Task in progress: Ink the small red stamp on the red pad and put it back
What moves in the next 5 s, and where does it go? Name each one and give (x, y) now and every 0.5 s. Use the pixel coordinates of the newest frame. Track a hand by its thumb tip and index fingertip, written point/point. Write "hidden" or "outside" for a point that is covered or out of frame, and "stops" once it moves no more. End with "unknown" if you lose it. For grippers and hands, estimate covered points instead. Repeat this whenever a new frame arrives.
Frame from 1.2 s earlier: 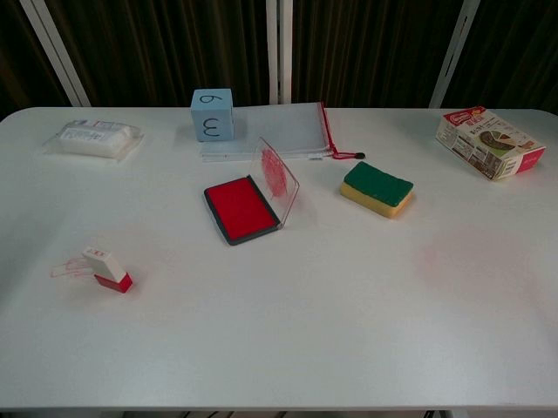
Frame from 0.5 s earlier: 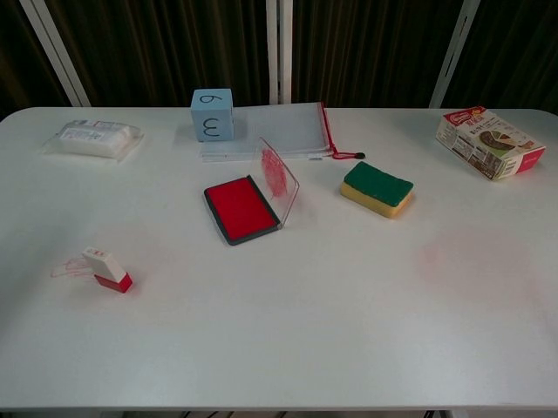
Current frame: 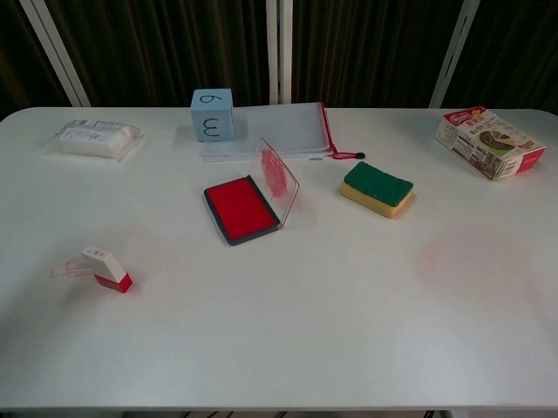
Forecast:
small red and white stamp: (108, 270) (108, 270) (108, 270) (108, 270) (109, 269) (118, 255) (161, 207) (238, 184) (244, 195) (243, 191) (205, 174)
left robot hand: outside (54, 278)/(112, 202) (89, 286)/(136, 236) (99, 279)/(119, 255) (102, 273)/(114, 258) (113, 260)/(122, 245) (157, 209)/(165, 192) (238, 185)/(244, 168) (246, 197)/(251, 179) (245, 195)/(249, 177) (205, 176)/(210, 159)

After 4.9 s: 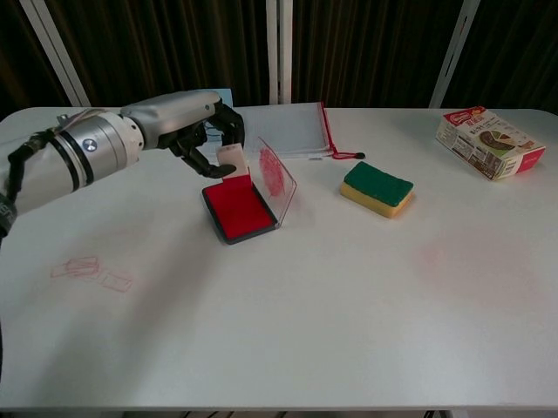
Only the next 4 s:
small red and white stamp: (234, 166) (90, 206) (68, 246) (70, 251) (71, 255) (73, 256) (73, 257) (66, 266) (66, 266)
left robot hand: (235, 168)/(239, 151) (88, 209)/(93, 191) (65, 250)/(71, 232) (68, 256)/(73, 238) (67, 260)/(76, 242) (64, 261)/(85, 240) (58, 265)/(91, 226) (53, 264)/(87, 224) outside

